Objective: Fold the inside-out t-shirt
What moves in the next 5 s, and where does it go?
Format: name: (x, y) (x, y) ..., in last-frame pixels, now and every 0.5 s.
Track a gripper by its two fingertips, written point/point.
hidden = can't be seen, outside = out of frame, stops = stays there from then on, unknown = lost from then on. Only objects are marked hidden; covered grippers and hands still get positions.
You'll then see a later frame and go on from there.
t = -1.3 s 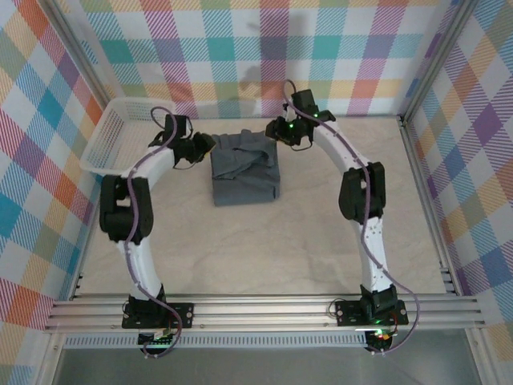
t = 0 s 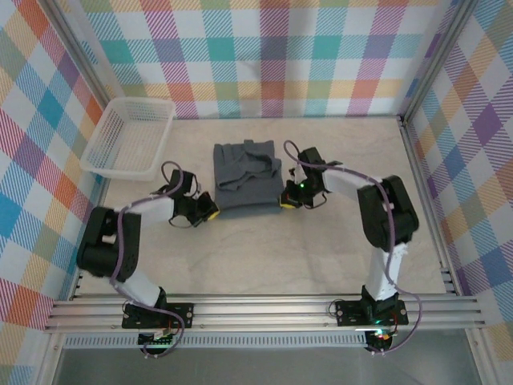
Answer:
dark gray t-shirt: (248, 179) (252, 240) (252, 240) (254, 235) (257, 230) (257, 229) (257, 229) (257, 229) (257, 223) (255, 198) (255, 203)
robot's left gripper: (217, 213)/(217, 212) (209, 271)/(218, 264) (217, 250)/(229, 242) (227, 207)/(227, 207) (220, 179)/(232, 170) (221, 192)/(233, 185) (234, 185)/(234, 185) (236, 186)/(236, 186) (236, 183)/(236, 182) (217, 129)/(217, 129) (217, 214)/(217, 214)
robot's right gripper: (283, 204)/(283, 204) (289, 257)/(300, 260) (279, 231)/(288, 234) (287, 216)/(287, 216) (293, 185)/(305, 194) (286, 192)/(299, 200) (289, 192)/(309, 202) (280, 185)/(296, 190) (282, 188)/(283, 188) (286, 127)/(287, 127) (286, 215)/(287, 215)

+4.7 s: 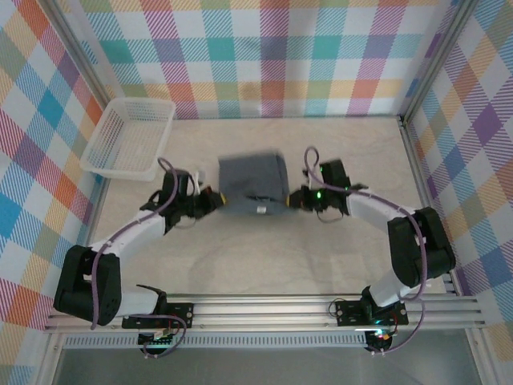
dark gray t-shirt: (254, 184) (255, 217) (255, 214) (256, 214) (275, 212) (334, 193) (354, 177) (360, 159) (361, 148) (363, 137) (364, 132)
robot's left gripper: (224, 200)/(224, 200) (216, 203)/(216, 203) (213, 203)/(225, 198) (200, 207)/(218, 200) (247, 225)/(254, 222) (329, 194)/(341, 191) (265, 172)/(284, 171) (227, 195)/(249, 194) (222, 188)/(247, 188) (202, 187)/(232, 188) (145, 199)/(175, 191)
robot's right gripper: (287, 202)/(287, 202) (284, 196)/(285, 196) (283, 195)/(297, 199) (267, 217)/(282, 217) (310, 194)/(327, 204) (351, 208)/(362, 226) (342, 198)/(348, 209) (356, 152)/(362, 160) (370, 158)/(382, 170) (375, 141)/(384, 151) (365, 171)/(387, 186)

